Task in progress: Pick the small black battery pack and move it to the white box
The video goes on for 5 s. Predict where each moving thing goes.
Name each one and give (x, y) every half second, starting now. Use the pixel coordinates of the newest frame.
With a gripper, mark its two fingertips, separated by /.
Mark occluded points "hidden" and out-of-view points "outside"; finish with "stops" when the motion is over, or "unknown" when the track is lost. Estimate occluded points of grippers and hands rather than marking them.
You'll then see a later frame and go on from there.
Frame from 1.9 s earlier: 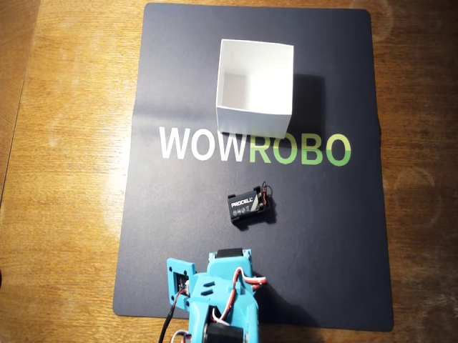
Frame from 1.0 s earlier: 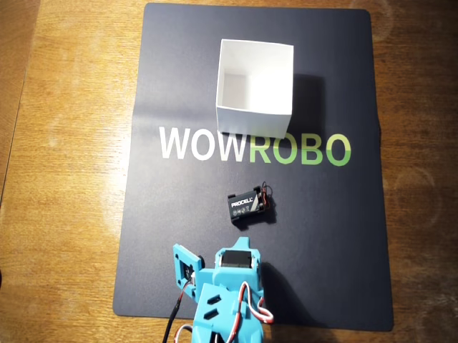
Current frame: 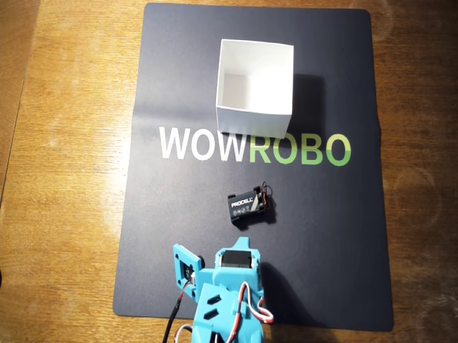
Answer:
blue robot gripper: (243, 238)/(243, 247) (243, 238)/(243, 247) (243, 238)/(243, 247) (243, 238)/(243, 247) (243, 238)/(243, 247) (243, 238)/(243, 247) (243, 238)/(243, 247) (243, 238)/(243, 247) (243, 238)/(243, 247) (243, 236)/(243, 246) (244, 228)/(243, 239)

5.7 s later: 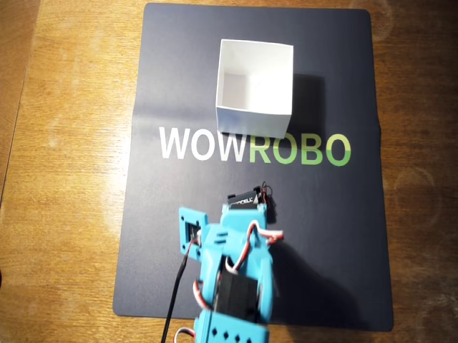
blue robot gripper: (244, 217)/(243, 229) (249, 177)/(245, 220) (247, 176)/(244, 230) (248, 178)/(244, 231) (248, 178)/(244, 230) (249, 180)/(245, 229) (249, 182)/(246, 228) (246, 182)/(244, 227) (245, 182)/(243, 225) (245, 185)/(243, 225) (245, 191)/(243, 225)

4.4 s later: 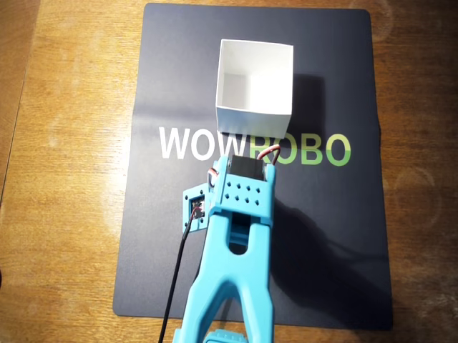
blue robot gripper: (245, 184)/(243, 225) (245, 190)/(243, 225) (245, 195)/(243, 225) (245, 195)/(243, 225) (246, 192)/(244, 223) (248, 174)/(245, 206) (251, 132)/(249, 165) (253, 103)/(252, 136) (255, 81)/(255, 115) (256, 57)/(257, 101) (257, 27)/(257, 101)

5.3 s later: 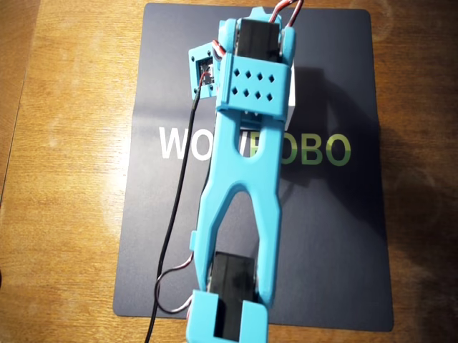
blue robot gripper: (258, 9)/(257, 101) (261, 44)/(258, 111) (255, 107)/(252, 149) (249, 154)/(247, 183) (243, 200)/(242, 218) (241, 220)/(240, 231) stops

